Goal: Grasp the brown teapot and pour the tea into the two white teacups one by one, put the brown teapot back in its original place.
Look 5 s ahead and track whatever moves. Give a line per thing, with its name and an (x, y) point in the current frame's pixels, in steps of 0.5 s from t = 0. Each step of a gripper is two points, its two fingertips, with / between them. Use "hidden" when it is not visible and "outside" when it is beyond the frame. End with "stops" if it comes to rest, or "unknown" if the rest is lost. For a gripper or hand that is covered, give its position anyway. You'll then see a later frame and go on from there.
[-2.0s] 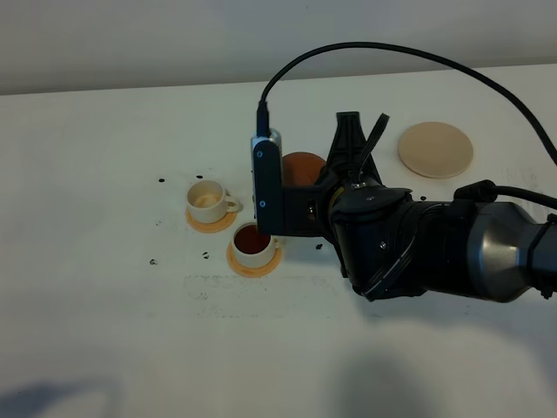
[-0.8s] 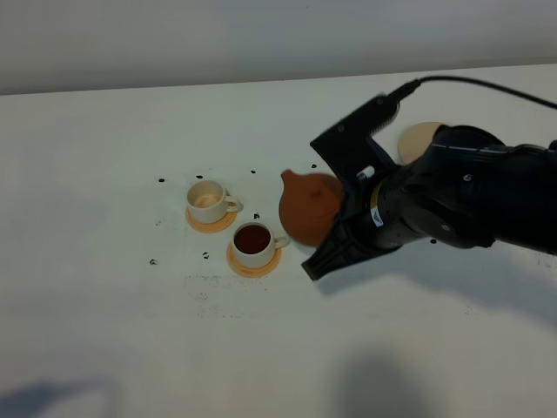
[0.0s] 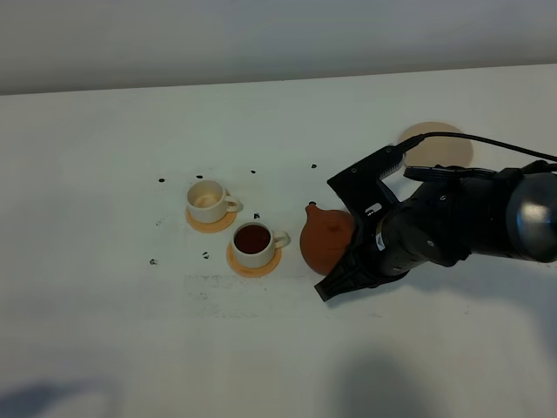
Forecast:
brown teapot: (332, 244) (330, 203) (299, 174) (272, 158) (259, 163) (252, 164) (251, 159) (245, 157) (242, 158) (239, 151) (241, 149)
black robot gripper: (349, 269)/(359, 264) (348, 227)/(358, 221) (323, 194)/(330, 186) (301, 175)/(306, 166) (289, 176)/(292, 166) (283, 175)/(285, 165) (281, 169)/(282, 159) (276, 165)/(275, 155) (273, 164)/(271, 153) (270, 157)/(268, 147) (272, 155)/(270, 144)

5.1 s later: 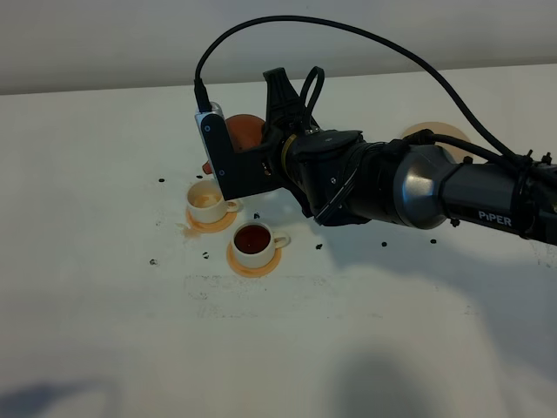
brown teapot: (241, 149) (249, 143) (248, 144) (243, 134) (241, 131) (241, 132) (241, 131) (241, 129) stops
black robot gripper: (272, 154)/(270, 144) (279, 147)/(277, 137) (278, 147)/(275, 137) (272, 136)/(269, 126) (270, 132)/(266, 122) (269, 132)/(265, 122) (269, 131)/(264, 121) (268, 128)/(263, 119) (267, 126)/(262, 117) stops

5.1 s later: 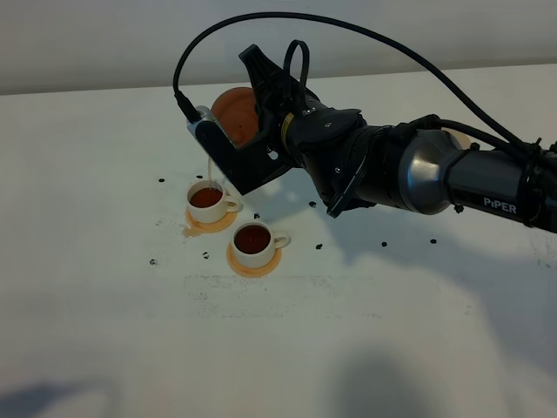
brown teapot: (238, 125) (238, 125) (238, 124) (237, 124) (235, 125) (224, 124) (237, 89) (257, 123) (266, 140) (269, 137) (314, 100)
black robot gripper: (265, 124)/(259, 115) (265, 122)/(259, 113) (264, 121)/(258, 112) (263, 121)/(257, 112) (262, 123)/(256, 115) (257, 129)/(256, 118) (267, 104)/(273, 95) (280, 143)/(288, 137) (287, 160)/(295, 154) (290, 157)/(299, 152) (333, 122)/(343, 118)

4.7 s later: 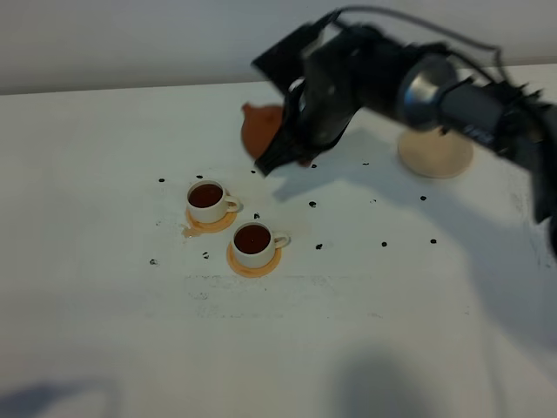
brown teapot: (271, 136) (362, 106) (430, 121) (434, 132) (435, 136) (436, 139) stops
black robot gripper: (292, 156)/(300, 151) (378, 129)/(388, 126) (441, 146)/(451, 145) (443, 157)/(454, 156) (444, 160)/(455, 159) (445, 163)/(456, 163) (451, 145)/(470, 145) outside outside outside outside

